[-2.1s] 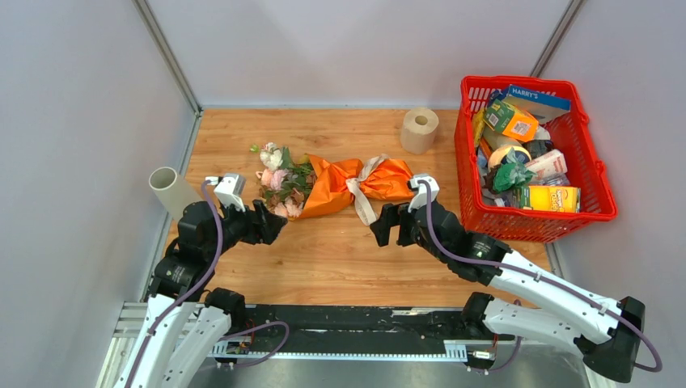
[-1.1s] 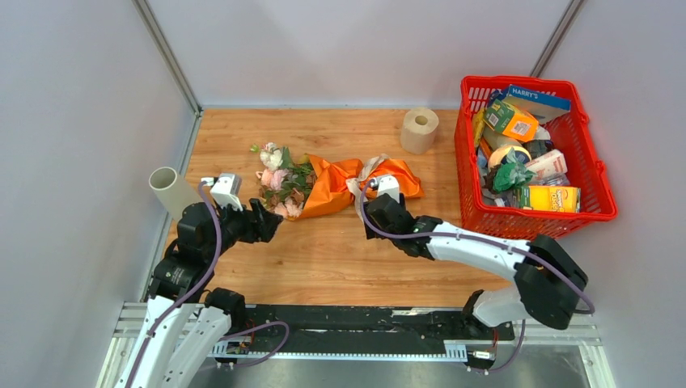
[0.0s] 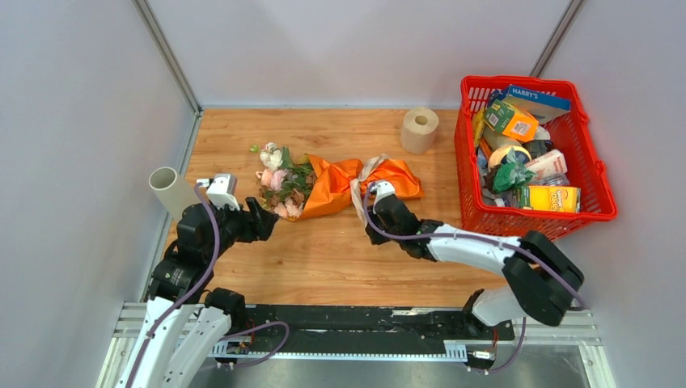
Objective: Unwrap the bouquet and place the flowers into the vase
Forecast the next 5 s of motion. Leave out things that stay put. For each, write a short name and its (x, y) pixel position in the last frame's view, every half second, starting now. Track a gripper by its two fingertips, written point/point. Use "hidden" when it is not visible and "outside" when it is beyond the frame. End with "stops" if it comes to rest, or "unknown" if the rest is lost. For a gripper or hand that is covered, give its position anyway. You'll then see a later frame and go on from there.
bouquet in orange wrapping: (334, 183) (338, 209) (336, 216) (336, 218) (337, 219) (337, 219) (333, 224) stops
cream ribbon: (362, 185) (362, 219) (354, 235) (350, 240) (349, 240) (346, 244) (342, 249) (346, 247) stops
robot's left gripper: (256, 214)/(278, 214) (272, 231)/(289, 226) (285, 234)/(300, 228) (295, 230)/(309, 224) (303, 237)/(319, 230) (309, 230)/(311, 228) (306, 236)/(306, 236) (305, 237)/(305, 237) stops
robot's right gripper: (366, 231)/(366, 231) (342, 274)/(342, 274) (335, 251)/(348, 245) (379, 211)/(394, 209) (374, 234)/(387, 229) (364, 218)/(377, 211) (355, 232)/(368, 224) (389, 214)/(403, 219) (390, 219)/(405, 228) (386, 228)/(394, 233) (361, 202)/(361, 202)

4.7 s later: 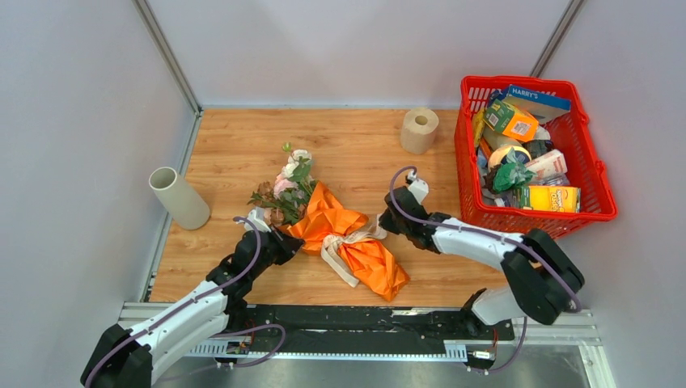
bouquet in orange wrapping: (330, 226) (330, 226) (329, 227) (328, 228) (329, 228) (330, 226) (329, 219) (327, 224) (326, 220) (323, 215) (322, 213)
cream ribbon: (349, 245) (348, 245) (346, 253) (344, 260) (343, 260) (342, 258) (343, 246) (347, 239) (354, 214) (356, 198) (356, 197)
robot's right gripper: (380, 219)/(380, 219) (364, 207)/(364, 207) (345, 249)/(350, 245) (359, 230)/(371, 221) (361, 235)/(370, 226) (359, 233)/(361, 231) (369, 206)/(369, 206) (383, 186)/(383, 186) (425, 102)/(425, 102) (433, 70)/(433, 70) (405, 77)/(406, 77)

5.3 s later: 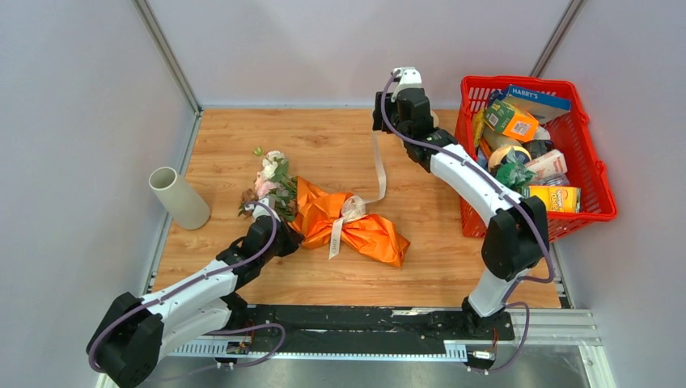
cream ribbon: (356, 206) (357, 206) (355, 209) (354, 210) (355, 210) (359, 211) (361, 211) (363, 203) (367, 195) (367, 194) (358, 209)
robot's right gripper: (377, 114)/(396, 112) (373, 162)/(401, 161) (383, 133)/(408, 135) (344, 229)/(361, 227) (338, 229)/(352, 229) (338, 230)/(349, 231) (345, 228)/(345, 228) (354, 196)/(354, 196) (405, 108)/(405, 108) (398, 58)/(398, 58) (339, 226)/(339, 226)

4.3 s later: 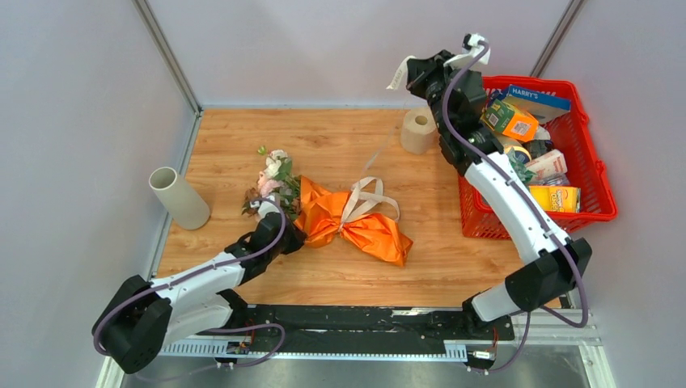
cream ribbon: (370, 190) (361, 204) (352, 219) (343, 233) (343, 229) (345, 229) (349, 228) stops
robot's left gripper: (305, 234)/(305, 234) (312, 227)/(312, 227) (312, 225)/(312, 225) (313, 224)/(313, 224) (315, 226)/(315, 226) (317, 226)/(317, 226) stops
robot's right gripper: (412, 61)/(412, 61) (331, 174)/(331, 174) (341, 267)/(341, 267) (340, 231)/(359, 225) (349, 188)/(370, 185) (354, 192)/(355, 192) (344, 238)/(345, 238) (353, 226)/(362, 223) (349, 210)/(355, 210) (350, 210)/(353, 210) (354, 204)/(357, 205)

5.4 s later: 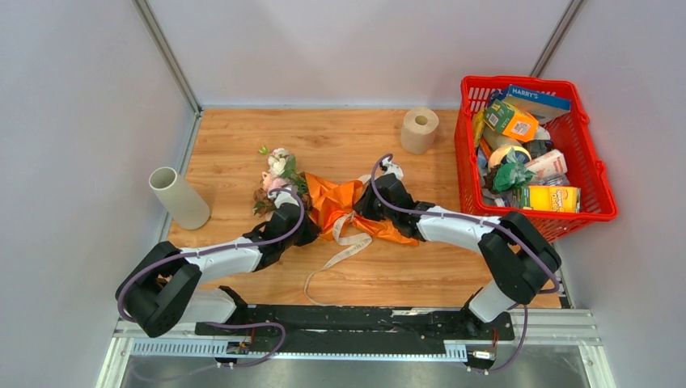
robot's right gripper: (355, 207)/(357, 207) (350, 211)/(353, 212) (350, 211)/(350, 211) (355, 198)/(355, 198) (355, 203)/(357, 203) (350, 215)/(354, 216) (348, 216)/(349, 216) (351, 214)/(351, 214) (349, 213)/(349, 213) (340, 212)/(342, 213) (341, 214)/(343, 215)

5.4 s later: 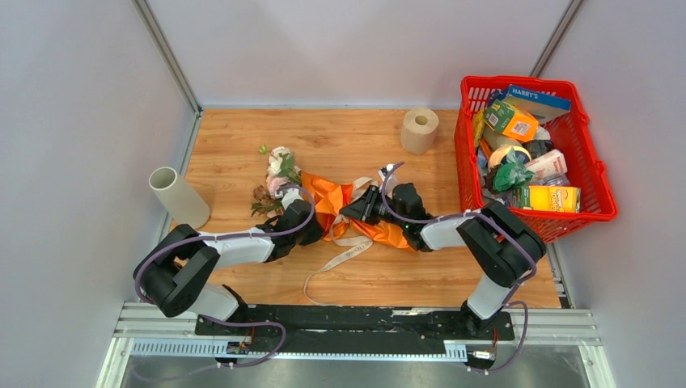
cream ribbon: (349, 228) (348, 228) (352, 232) (353, 229) (353, 228) (355, 226) (359, 211) (371, 186) (370, 195) (362, 208) (357, 214)
robot's right gripper: (339, 210)/(341, 210) (340, 200)/(342, 201) (346, 185)/(350, 186) (361, 201)/(370, 203) (358, 208)/(365, 210) (368, 198)/(368, 198) (381, 165)/(381, 165) (407, 88)/(407, 88) (455, 14)/(455, 14) (394, 143)/(409, 147) (359, 186)/(380, 188)

